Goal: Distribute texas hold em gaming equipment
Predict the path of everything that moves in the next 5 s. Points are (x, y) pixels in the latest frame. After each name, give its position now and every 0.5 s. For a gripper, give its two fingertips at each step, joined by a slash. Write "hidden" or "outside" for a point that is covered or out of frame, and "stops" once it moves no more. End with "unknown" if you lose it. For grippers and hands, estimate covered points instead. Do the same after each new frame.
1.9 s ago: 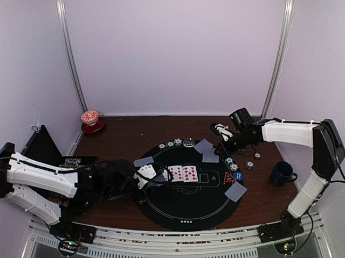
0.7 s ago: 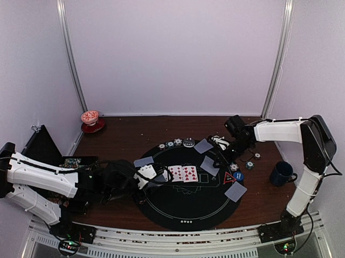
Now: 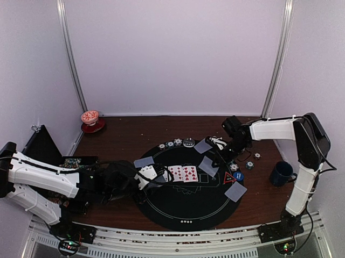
blue-backed playing card: (209, 167) (207, 167) (208, 170) (206, 170) (203, 170) stops
right gripper: (212, 165)/(214, 167) (210, 166)/(212, 168) (210, 170)/(212, 172) (209, 173)/(211, 175) (207, 174)/(209, 176) (205, 174)/(210, 175) (199, 158)/(205, 160) (178, 157)/(184, 161) (164, 167)/(170, 171) (161, 170)/(167, 174) (159, 170)/(165, 175)

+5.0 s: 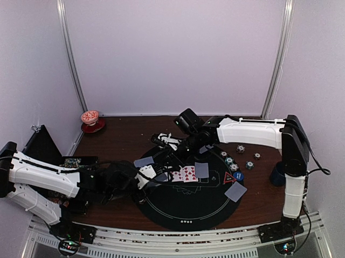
blue-backed playing card: (158, 178) (159, 179) (160, 179) (161, 179) (172, 171) (206, 162) (218, 162) (220, 164) (222, 168) stops
right gripper: (159, 170)/(165, 175) (160, 170)/(165, 175) (161, 171)/(165, 174) (162, 171)/(165, 174) (172, 165)/(174, 167) (211, 156)/(213, 158) (223, 156)/(225, 159) (223, 159)/(225, 161) (223, 164)/(225, 165) (222, 166)/(224, 168) (222, 167)/(224, 170)

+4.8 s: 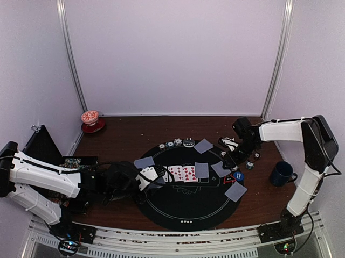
blue-backed playing card: (221, 169) (221, 169) (220, 170) (215, 172) stops
deck of blue-backed cards: (155, 183) (155, 183) (155, 183) (155, 183) (155, 182) (157, 182) (176, 189) (187, 201) (193, 212) (193, 217) (192, 217)
left gripper: (158, 181)/(157, 188) (158, 181)/(157, 188) (158, 181)/(157, 188) (158, 181)/(157, 188) (158, 181)/(157, 187) (161, 180)/(160, 187) (177, 187)/(176, 196) (188, 197)/(187, 206) (193, 208)/(195, 218) (193, 210)/(198, 224) (178, 196)/(181, 210)
right gripper: (223, 167)/(225, 169) (221, 169)/(223, 171) (220, 169)/(223, 171) (217, 171)/(221, 173) (220, 160)/(226, 164) (221, 147)/(227, 155) (225, 142)/(234, 150) (226, 140)/(236, 149) (227, 140)/(236, 149) stops

